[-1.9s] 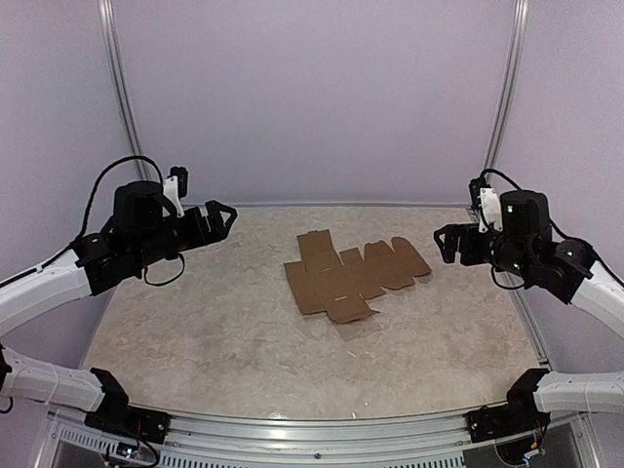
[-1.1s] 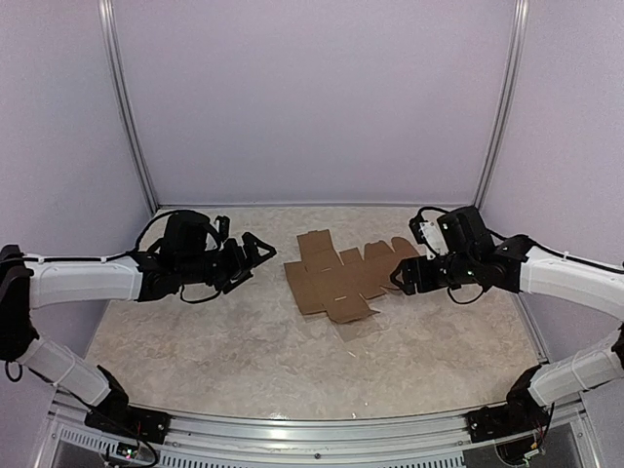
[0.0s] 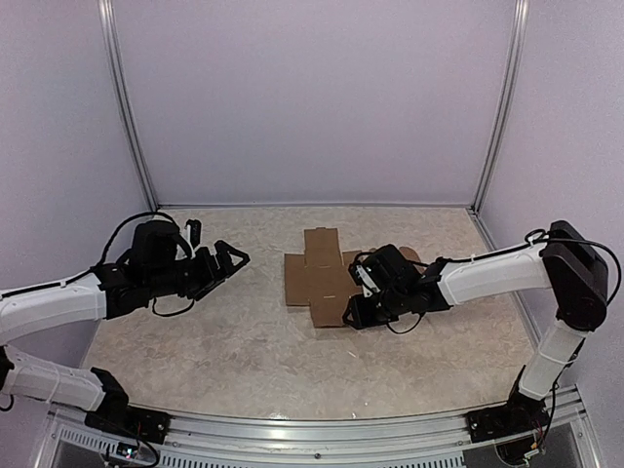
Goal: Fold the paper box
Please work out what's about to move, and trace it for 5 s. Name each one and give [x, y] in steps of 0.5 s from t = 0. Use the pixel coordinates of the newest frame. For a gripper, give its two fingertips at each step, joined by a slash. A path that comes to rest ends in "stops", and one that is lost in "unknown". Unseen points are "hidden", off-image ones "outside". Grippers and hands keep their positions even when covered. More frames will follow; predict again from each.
brown cardboard box blank: [346, 278] [344, 279] [343, 279] [343, 279] [343, 279] [342, 278] [339, 283] [351, 298] [344, 314] [325, 328] [325, 328]
robot's left gripper: [222, 277]/[247, 257] [209, 274]/[234, 254] [200, 272]/[225, 253] [195, 276]/[220, 258] [185, 275]/[212, 257] [186, 278]/[214, 261] [186, 277]/[214, 260] [187, 277]/[215, 260] [193, 274]/[220, 257] stops
robot's right gripper: [343, 319]/[354, 318] [289, 295]/[299, 294] [310, 252]/[325, 249] [336, 223]/[355, 221] [336, 230]/[354, 232] [338, 235]/[347, 237] [344, 245]/[344, 245] [362, 250]/[362, 250] [384, 275]/[384, 275] [367, 272]/[381, 282] [367, 254]/[392, 257]

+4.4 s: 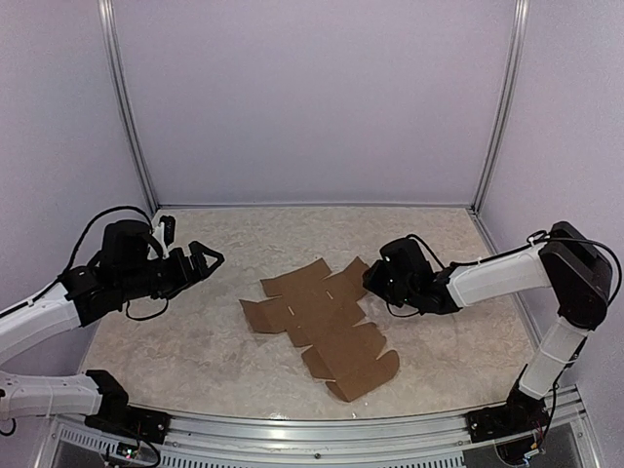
brown cardboard box blank: [325, 328] [325, 328] [325, 328] [325, 328] [326, 331] [322, 335] [314, 338] [306, 343] stops
robot's left gripper: [195, 274]/[222, 257] [194, 273]/[220, 257] [191, 276]/[219, 262] [190, 277]/[217, 262] [190, 277]/[217, 262] [197, 279]/[225, 265] [216, 276]/[246, 264] [219, 274]/[249, 265] [224, 282]/[255, 276] [234, 295]/[265, 290] [238, 300]/[269, 295]
robot's right gripper: [366, 273]/[378, 282] [368, 257]/[392, 261] [357, 257]/[380, 255] [356, 269]/[365, 269] [364, 272]/[364, 272] [383, 289]/[383, 289] [372, 308]/[380, 313] [373, 276]/[396, 280] [360, 264]/[385, 261] [339, 264]/[356, 265] [331, 275]/[342, 278]

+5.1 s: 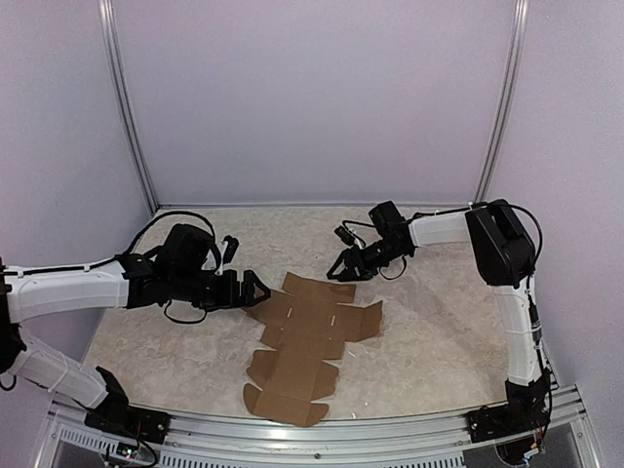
brown cardboard box blank: [305, 343] [305, 343] [304, 346] [302, 344] [304, 341] [307, 337] [310, 333] [315, 336] stops
robot's left gripper: [238, 299]/[269, 294] [238, 296]/[269, 290] [237, 296]/[268, 291] [234, 295]/[265, 289] [226, 288]/[258, 283] [220, 275]/[251, 271] [238, 254]/[260, 262] [261, 257]/[275, 270] [278, 272]/[285, 281] [286, 276]/[286, 277] [288, 280]/[288, 281]
robot's right gripper: [330, 277]/[340, 279] [329, 284]/[335, 286] [329, 290]/[332, 291] [332, 290]/[332, 290] [335, 281]/[335, 281] [331, 273]/[331, 273] [329, 266]/[329, 266] [336, 269]/[336, 269] [340, 276]/[340, 276] [339, 273]/[339, 273] [340, 266]/[343, 254]

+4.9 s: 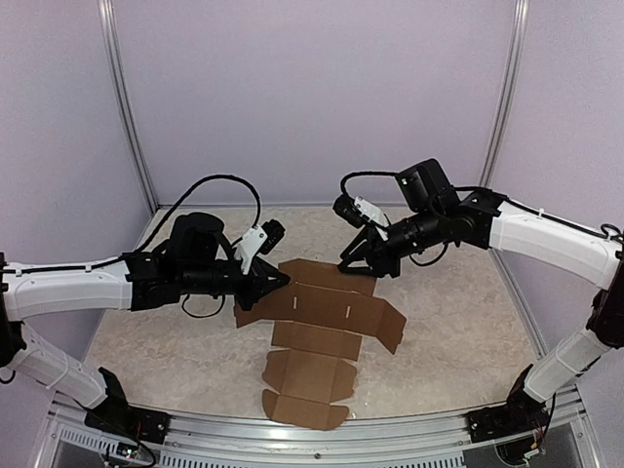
brown cardboard box blank: [317, 337] [316, 341] [316, 342] [315, 341] [314, 339] [310, 339] [306, 336] [303, 331] stops
robot's left gripper: [288, 279]/[288, 280] [288, 283]/[288, 283] [290, 285]/[290, 286] [290, 286]/[290, 286] [286, 280]/[292, 287] [278, 265]/[289, 276] [278, 258]/[278, 258] [293, 269]/[294, 269] [305, 271]/[305, 271] [300, 267]/[301, 268] [262, 281]/[265, 282]
robot's right gripper: [340, 269]/[342, 259] [342, 263]/[345, 252] [341, 282]/[344, 271] [339, 282]/[340, 275] [340, 280]/[340, 280] [338, 284]/[338, 284] [339, 283]/[339, 283] [335, 277]/[335, 277] [333, 277]/[333, 277] [334, 274]/[334, 273] [338, 272]/[338, 272]

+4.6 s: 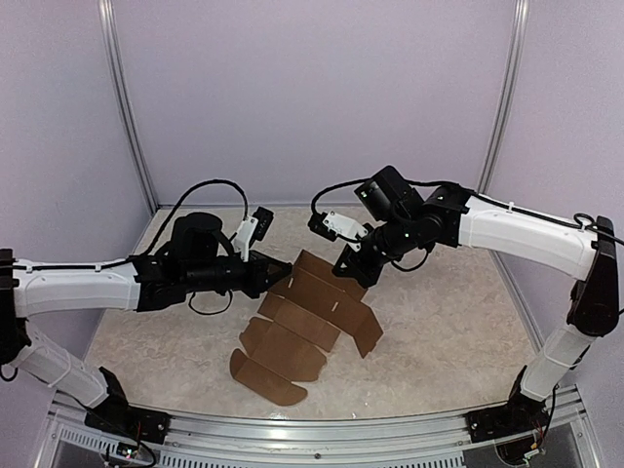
brown cardboard box blank: [302, 326] [300, 328] [298, 331] [297, 334] [300, 336] [301, 338] [302, 338] [310, 331] [317, 325] [320, 329] [324, 337]
robot's left gripper: [289, 269]/[290, 269] [256, 286]/[259, 287] [258, 298]/[261, 299] [261, 311]/[263, 311] [271, 315]/[271, 316] [288, 323]/[289, 323] [294, 333]/[295, 333] [293, 311]/[294, 312] [251, 255]/[254, 256] [225, 263]/[228, 263] [260, 285]/[262, 285]
robot's right gripper: [335, 273]/[335, 273] [337, 274]/[337, 274] [337, 279]/[337, 278] [337, 280]/[337, 280] [337, 280]/[337, 279] [338, 282]/[338, 281] [340, 285]/[340, 285] [344, 276]/[344, 275] [344, 270]/[344, 269] [336, 275]/[336, 275] [336, 286]/[336, 286]

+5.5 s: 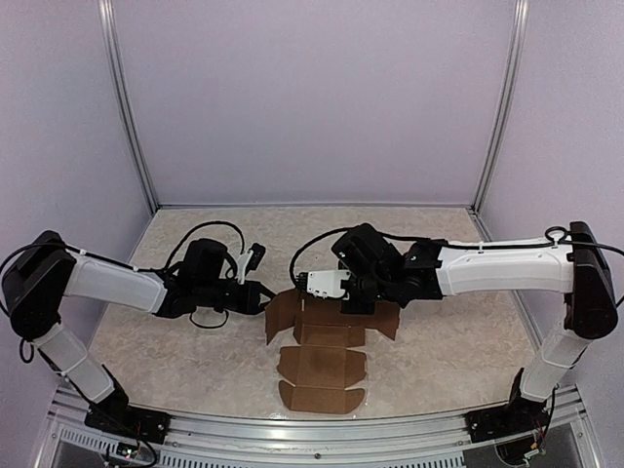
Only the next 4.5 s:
brown cardboard box blank: [327, 341] [329, 352] [328, 358] [328, 355] [327, 351] [326, 356] [325, 357] stops
robot's left gripper: [277, 300]/[279, 300] [284, 306]/[286, 307] [280, 322]/[283, 323] [284, 324]/[287, 326] [284, 328]/[291, 331] [284, 324]/[294, 330] [287, 327]/[299, 334] [289, 326]/[304, 335] [292, 321]/[304, 328] [293, 320]/[297, 322]
robot's right gripper: [337, 288]/[337, 288] [335, 296]/[335, 296] [335, 308]/[335, 308] [335, 308]/[335, 307] [333, 307]/[333, 306] [333, 314]/[333, 314] [333, 316]/[333, 316] [331, 319]/[331, 319] [329, 323]/[329, 322] [322, 326]/[323, 322]

